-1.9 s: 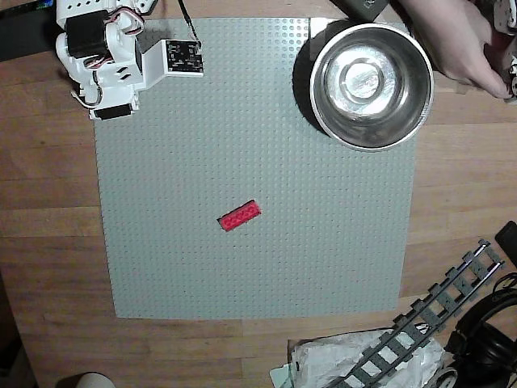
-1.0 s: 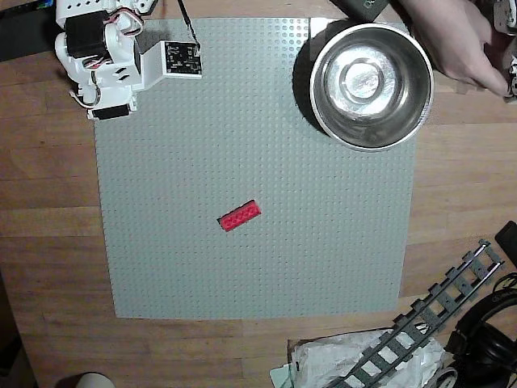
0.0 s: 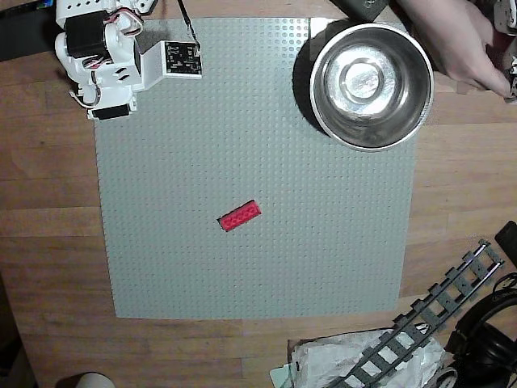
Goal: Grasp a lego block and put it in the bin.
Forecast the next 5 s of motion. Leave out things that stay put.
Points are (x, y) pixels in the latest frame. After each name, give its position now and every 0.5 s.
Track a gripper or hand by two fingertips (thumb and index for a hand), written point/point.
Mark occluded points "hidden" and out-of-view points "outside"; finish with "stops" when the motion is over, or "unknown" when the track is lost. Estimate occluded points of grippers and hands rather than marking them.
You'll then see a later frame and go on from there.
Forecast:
white robot gripper: (116, 114)/(115, 107) (138, 140)/(136, 132) (160, 165)/(157, 158) (188, 191)/(184, 184) (238, 216)/(233, 209) (276, 246)/(271, 238) (269, 253)/(250, 224) (248, 239)/(230, 202) (247, 232)/(231, 199) (246, 226)/(234, 201) (246, 223)/(237, 207)

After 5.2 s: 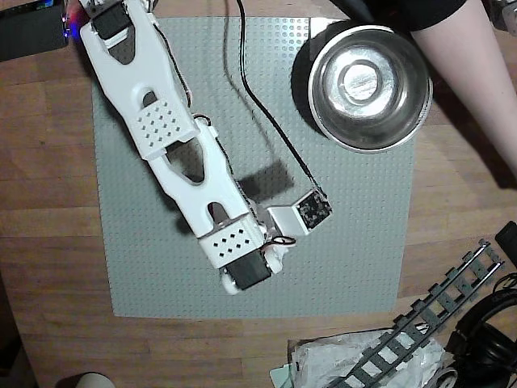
round steel bowl: (370, 89) (370, 89) (370, 89) (370, 90) (369, 95) (367, 99) (366, 97) stops
white robot gripper: (246, 222)/(238, 209) (280, 194)/(270, 182) (348, 121)/(335, 113) (360, 118)/(348, 111) (357, 115)/(344, 108) (358, 103)/(338, 94) (351, 134)/(325, 119) (258, 197)/(244, 174) (121, 238)/(122, 209) (103, 158)/(104, 142) (105, 129)/(105, 121)

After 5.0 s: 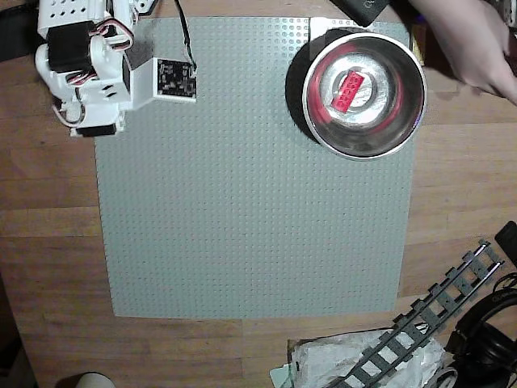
white robot gripper: (105, 129)/(105, 121) (106, 120)/(105, 112) (104, 115)/(103, 108) (106, 115)/(105, 108) stops
human hand: (515, 99)/(515, 60) (505, 92)/(503, 48) (497, 86)/(499, 46) (501, 88)/(502, 56) (502, 92)/(502, 64) outside outside outside outside outside outside

